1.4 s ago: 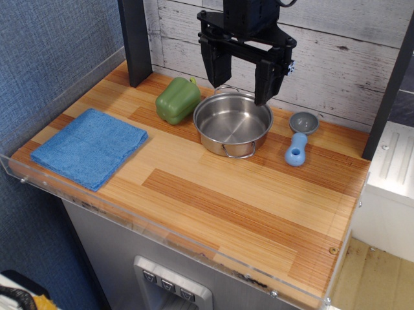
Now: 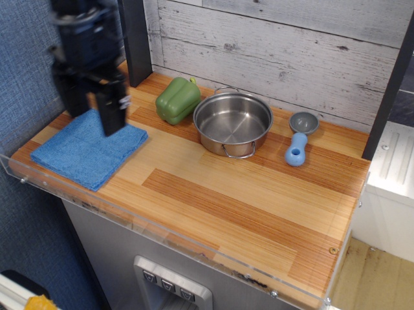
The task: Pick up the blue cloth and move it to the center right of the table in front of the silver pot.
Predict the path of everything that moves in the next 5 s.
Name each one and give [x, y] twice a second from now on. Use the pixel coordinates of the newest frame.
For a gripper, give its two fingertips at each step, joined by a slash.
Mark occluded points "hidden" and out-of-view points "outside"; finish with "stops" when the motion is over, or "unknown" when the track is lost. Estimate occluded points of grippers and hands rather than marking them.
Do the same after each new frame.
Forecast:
blue cloth: [90, 148] [90, 148] [90, 148] [90, 148] [91, 149] [93, 150] [88, 163] [99, 172] [164, 165] [207, 172] [256, 179]
green bell pepper: [178, 101] [178, 101] [178, 101] [178, 101] [178, 101] [178, 101] [178, 101] [178, 101] [178, 101] [185, 99] [186, 98]
silver pot: [233, 124] [233, 124] [233, 124] [233, 124] [233, 124] [233, 124] [233, 124] [233, 124] [233, 124] [247, 119] [255, 116]
black robot gripper: [77, 116]/[113, 134] [53, 128]/[90, 140] [49, 130]/[83, 141] [61, 127]/[90, 140] [71, 132]/[97, 147] [88, 140]/[114, 158] [78, 158]/[108, 178] [90, 169]/[122, 188] [158, 160]/[188, 181] [204, 155]/[234, 184] [256, 160]/[283, 195]

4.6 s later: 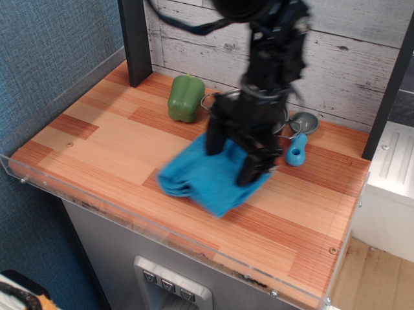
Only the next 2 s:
blue cloth: [215, 173] [255, 179] [250, 178] [247, 174] [247, 164]
black robot gripper: [213, 154]/[243, 185] [254, 158]/[283, 193] [245, 152]/[283, 184] [238, 145]/[281, 173] [233, 134]/[278, 161]

